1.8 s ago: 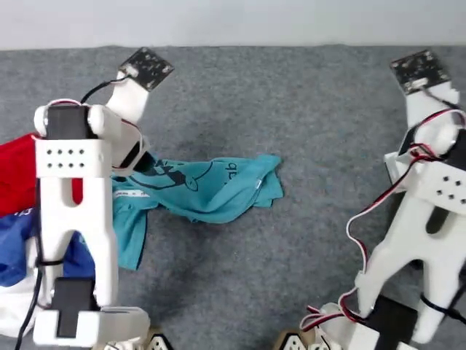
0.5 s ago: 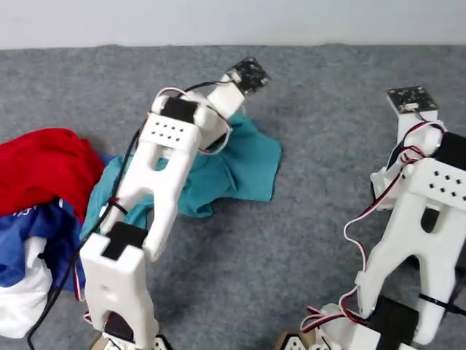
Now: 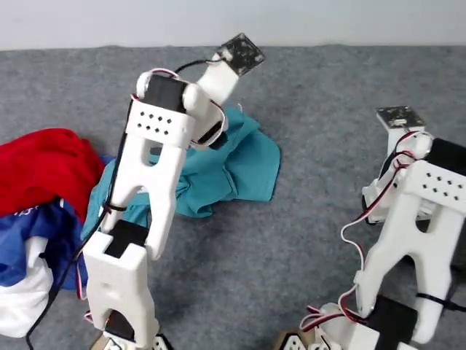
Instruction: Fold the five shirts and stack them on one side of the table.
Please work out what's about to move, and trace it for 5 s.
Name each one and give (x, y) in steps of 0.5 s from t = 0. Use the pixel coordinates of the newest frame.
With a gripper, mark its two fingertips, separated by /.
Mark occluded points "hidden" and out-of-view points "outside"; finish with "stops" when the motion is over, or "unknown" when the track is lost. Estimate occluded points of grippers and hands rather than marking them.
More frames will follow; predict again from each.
teal printed T-shirt: (186, 174) (186, 175) (184, 167) (184, 162) (184, 162) (184, 162) (185, 163) (185, 164) (182, 177) (176, 200) (185, 223)
left gripper: (205, 139)/(223, 149) (196, 168)/(211, 179) (201, 150)/(208, 156) (200, 146)/(213, 156) (197, 181)/(216, 200) (207, 182)/(225, 200) (217, 164)/(229, 177) (226, 147)/(233, 154) (186, 135)/(193, 140) (114, 127)/(124, 131) (126, 194)/(133, 198)
right gripper: (371, 217)/(378, 219) (371, 217)/(378, 219) (369, 219)/(376, 221) (367, 223)/(373, 225) (366, 227)/(373, 228) (366, 227)/(373, 228) (366, 227)/(373, 228) (366, 227)/(373, 228) (355, 224)/(362, 225) (336, 219)/(343, 218) (273, 217)/(280, 214)

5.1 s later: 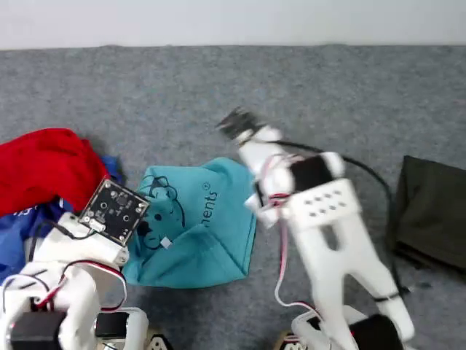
teal printed T-shirt: (188, 227) (186, 228) (185, 228) (185, 229) (185, 229) (185, 230) (185, 230) (184, 229) (175, 222) (171, 198) (186, 203)
left gripper: (133, 211)/(139, 215) (122, 207)/(128, 210) (113, 203)/(119, 206) (113, 203)/(119, 206) (113, 203)/(119, 206) (113, 203)/(120, 206) (114, 203)/(121, 206) (114, 203)/(121, 206) (89, 211)/(96, 213) (65, 175)/(74, 177) (46, 157)/(55, 159)
right gripper: (258, 217)/(265, 214) (211, 227)/(221, 220) (172, 236)/(186, 226) (170, 240)/(186, 229) (169, 245)/(185, 233) (167, 246)/(181, 235) (166, 243)/(174, 236) (172, 237)/(177, 233) (207, 191)/(212, 188) (268, 140)/(274, 137) (333, 144)/(342, 142)

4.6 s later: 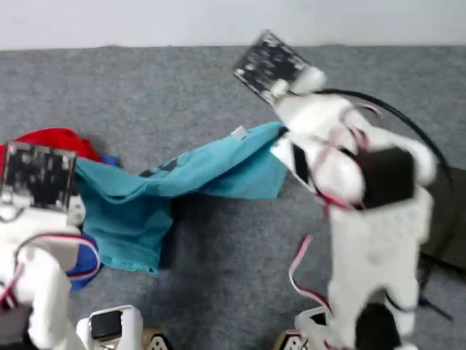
teal printed T-shirt: (171, 193) (189, 205) (208, 218) (213, 225) (211, 227) (231, 206) (235, 187) (230, 166) (229, 167) (225, 185) (222, 204)
left gripper: (62, 165)/(71, 167) (42, 155)/(51, 157) (22, 145)/(31, 147) (6, 138)/(9, 140) (0, 122)/(0, 124) (88, 81)/(93, 83) (161, 43)/(168, 45) (164, 23)/(171, 26) (154, 45)/(160, 49) (143, 91)/(148, 95) (133, 137)/(136, 142)
right gripper: (280, 133)/(286, 129) (346, 147)/(356, 145) (412, 162)/(426, 161) (447, 185)/(461, 184) (444, 189)/(459, 189) (420, 151)/(434, 150) (380, 113)/(391, 110) (360, 79)/(368, 76) (355, 87)/(362, 85) (348, 128)/(355, 125) (342, 168)/(348, 165)

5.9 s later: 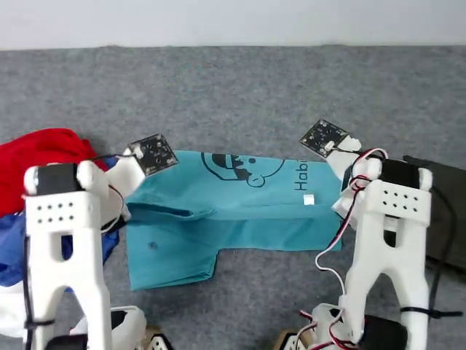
left gripper: (127, 208)/(131, 213) (127, 218)/(134, 230) (50, 225)/(56, 236) (22, 244)/(27, 254) (11, 259)/(17, 268) stops
right gripper: (340, 204)/(347, 202) (350, 214)/(364, 211) (271, 217)/(284, 211) (204, 229)/(217, 221) (158, 241)/(171, 231) (148, 247)/(161, 237) (148, 248)/(155, 242) (137, 244)/(141, 240) (156, 219)/(160, 215) (176, 197)/(182, 193) (178, 201)/(186, 195)

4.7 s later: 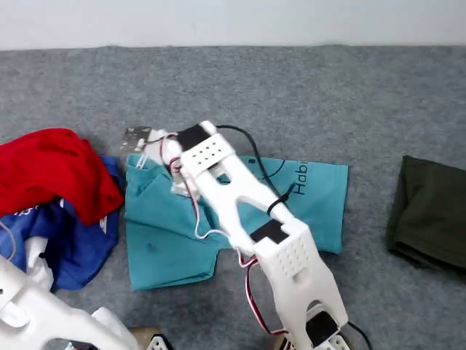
left gripper: (11, 259)/(17, 268) (11, 259)/(17, 268) (11, 259)/(17, 268) (11, 259)/(17, 268) (11, 259)/(17, 268) (11, 259)/(17, 268) (11, 259)/(17, 269) (12, 260)/(18, 270) (17, 264)/(22, 274) stops
right gripper: (181, 193)/(188, 189) (174, 210)/(183, 204) (152, 268)/(159, 261) (152, 259)/(159, 252) (194, 219)/(201, 213) (165, 229)/(172, 223) (146, 216)/(152, 210) (129, 208)/(135, 202) (177, 213)/(184, 208) (199, 226)/(207, 221) (191, 250)/(200, 243)

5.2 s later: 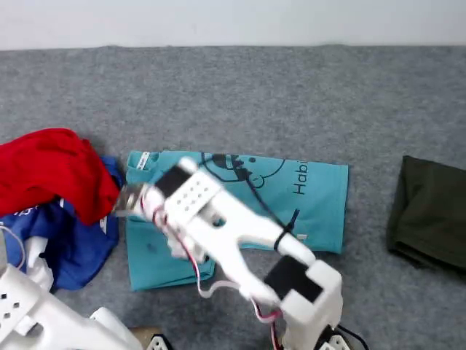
teal printed T-shirt: (226, 211) (225, 212) (224, 213) (223, 214) (226, 211) (230, 207) (234, 203) stops
right gripper: (188, 258)/(198, 250) (175, 266)/(183, 259) (163, 274)/(168, 268) (150, 282)/(154, 277) (156, 250)/(160, 245) (162, 219)/(166, 214) (167, 187)/(173, 182) (170, 197)/(180, 190) (186, 193)/(197, 187) (279, 177)/(294, 175) (301, 195)/(319, 194)

